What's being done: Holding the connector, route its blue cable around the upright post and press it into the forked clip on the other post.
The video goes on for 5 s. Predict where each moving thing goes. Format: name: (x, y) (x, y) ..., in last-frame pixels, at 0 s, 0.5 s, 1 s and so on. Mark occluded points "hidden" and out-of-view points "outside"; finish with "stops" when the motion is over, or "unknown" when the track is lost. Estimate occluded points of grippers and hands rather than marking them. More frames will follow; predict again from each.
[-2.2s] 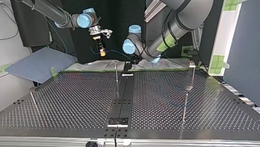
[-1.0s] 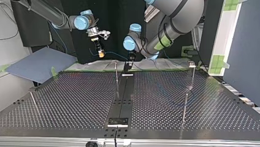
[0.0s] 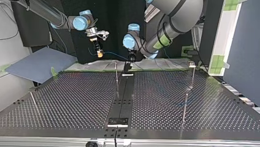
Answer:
thin blue cable with connector: (152, 79) (152, 78) (151, 77) (151, 76) (150, 75) (149, 74) stops
robot's left gripper: (132, 65) (131, 64) (130, 64) (129, 61) (127, 62) (125, 63) (126, 63) (127, 64) (128, 65) stops
robot's right gripper: (101, 54) (99, 55) (98, 55) (95, 57) (93, 58) (90, 62) (91, 62) (91, 61) (92, 62) (91, 62) (90, 63)

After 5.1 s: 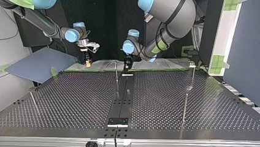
thin blue cable with connector: (148, 73) (148, 73) (147, 73) (147, 74) (147, 74) (146, 76) (143, 80) (144, 83) (145, 85) (148, 85) (151, 86)
robot's left gripper: (127, 67) (127, 70) (128, 69) (134, 71) (137, 74) (143, 77) (143, 79) (144, 84) (149, 90) (161, 96) (173, 99)

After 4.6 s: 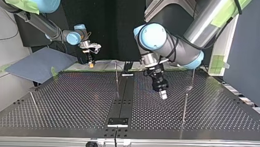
thin blue cable with connector: (148, 85) (151, 86) (154, 88) (155, 88) (157, 89) (158, 89) (157, 90) (156, 90) (156, 91) stops
robot's left gripper: (164, 97) (176, 100) (188, 107) (203, 117) (217, 123) (209, 121) (207, 116) (199, 112) (196, 106) (194, 106) (194, 103)

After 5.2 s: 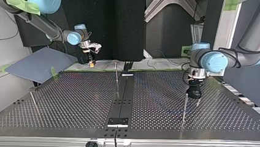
robot's left gripper: (193, 103) (194, 101) (199, 91) (194, 77) (181, 64) (172, 51) (165, 45) (157, 43) (147, 39) (137, 40) (135, 31)

